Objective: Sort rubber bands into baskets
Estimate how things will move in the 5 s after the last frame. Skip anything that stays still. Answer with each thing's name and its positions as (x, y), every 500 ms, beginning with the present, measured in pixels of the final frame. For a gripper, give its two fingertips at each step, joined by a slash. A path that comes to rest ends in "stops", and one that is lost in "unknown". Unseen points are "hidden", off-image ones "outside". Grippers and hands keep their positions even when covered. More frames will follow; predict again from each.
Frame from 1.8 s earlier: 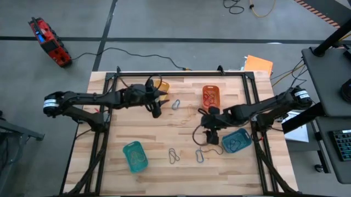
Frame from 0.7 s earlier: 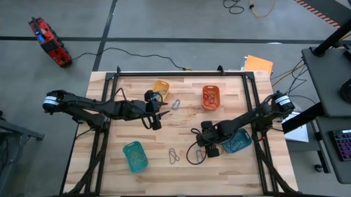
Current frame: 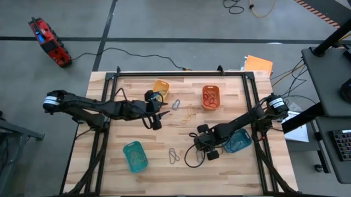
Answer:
black rubber band: (212, 149) (212, 149) (207, 146) (214, 141) (220, 137) (226, 133) hidden hidden hidden hidden hidden
robot's right gripper: (203, 147)/(201, 143) (201, 143)/(201, 143) (195, 141)/(195, 141) (193, 137)/(193, 137) (207, 133)/(207, 133) (227, 128)/(227, 128) (236, 132)/(236, 132) (239, 135)/(239, 135) (240, 139)/(240, 139) (236, 142)/(236, 142) (237, 139)/(237, 139)

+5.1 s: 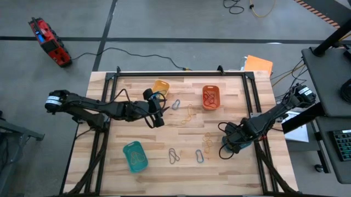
robot's left gripper: (167, 100)/(169, 106) (167, 100)/(169, 106) (168, 105)/(170, 111) (169, 110)/(169, 116) (168, 112)/(168, 118) (176, 114)/(176, 120) (178, 115)/(179, 122) (183, 119)/(184, 125) (186, 120)/(187, 125) (186, 120)/(186, 120) (185, 120)/(185, 120)
robot's right gripper: (236, 139)/(236, 139) (235, 140)/(236, 138) (219, 135)/(220, 131) (205, 123)/(205, 120) (191, 117)/(192, 116) (192, 117)/(193, 116) (198, 116)/(199, 113) stops

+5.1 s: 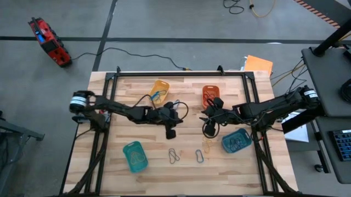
yellow rubber band: (185, 118) (172, 133) (170, 140) (170, 144) (170, 147) (170, 149) (171, 149) (170, 148) (167, 147) (159, 146) (145, 147)
robot's left gripper: (183, 121)/(183, 121) (171, 132)/(171, 132) (156, 139)/(156, 139) (164, 142)/(164, 142) (166, 145)/(166, 150) (167, 147)/(168, 153) (167, 147)/(167, 151) (166, 148)/(166, 148) (167, 146)/(167, 146) (163, 146)/(163, 146) (135, 151)/(135, 151)

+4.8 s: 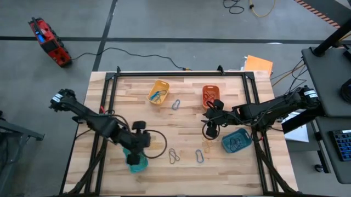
yellow rubber band: (148, 145) (142, 150) (138, 154) (139, 155) (140, 156) hidden hidden (138, 158) stops
robot's left gripper: (148, 147)/(148, 147) (131, 152)/(131, 152) (129, 159)/(129, 159) (128, 150)/(128, 150) (138, 157)/(138, 157) (138, 158)/(138, 158) (136, 153)/(136, 157) (133, 150)/(133, 157) (154, 133)/(154, 139) (159, 132)/(159, 138) (153, 115)/(155, 122)
robot's right gripper: (201, 120)/(203, 116) (202, 121)/(203, 116) (202, 121)/(203, 116) (202, 121)/(203, 116) (202, 121)/(203, 116) (202, 121)/(203, 116) (202, 121)/(203, 116) (201, 121)/(203, 116) (198, 119)/(200, 114) (192, 115)/(194, 110) (180, 110)/(182, 104)

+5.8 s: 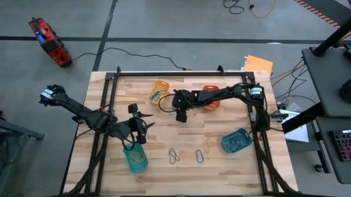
blue rubber band: hidden hidden hidden (172, 126) (171, 130) (172, 131) (169, 129) (160, 102) hidden hidden hidden
robot's left gripper: (153, 116)/(155, 122) (153, 116)/(155, 122) (154, 117)/(155, 124) (162, 126)/(162, 133) (170, 128)/(170, 134) (172, 130)/(172, 132) (172, 128)/(172, 128) (162, 97)/(162, 97) (158, 89)/(158, 89) (161, 90)/(161, 90) (161, 92)/(161, 92)
robot's right gripper: (175, 111)/(176, 105) (174, 111)/(175, 108) (174, 110)/(174, 110) (174, 126)/(174, 126) (172, 131)/(172, 131) (172, 131)/(172, 131) (173, 130)/(171, 127) (178, 112)/(179, 106) (182, 114)/(184, 109) stops

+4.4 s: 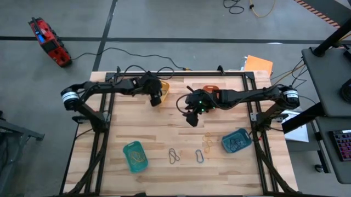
robot's left gripper: (160, 90)/(160, 90) (161, 91)/(161, 91) (159, 92)/(159, 95) (161, 90)/(162, 94) (163, 101)/(164, 105) (163, 118)/(163, 122) (162, 121)/(162, 125) (162, 119)/(162, 124) (162, 116)/(162, 120) (161, 112)/(162, 116) (163, 116)/(164, 120)
robot's right gripper: (183, 115)/(185, 109) (183, 115)/(185, 109) (186, 117)/(188, 112) (198, 127)/(200, 121) (203, 138)/(204, 132) (199, 141)/(199, 134) (198, 149)/(197, 143) (199, 152)/(198, 146) (198, 153)/(197, 146) (198, 148)/(198, 148) (193, 139)/(193, 139)

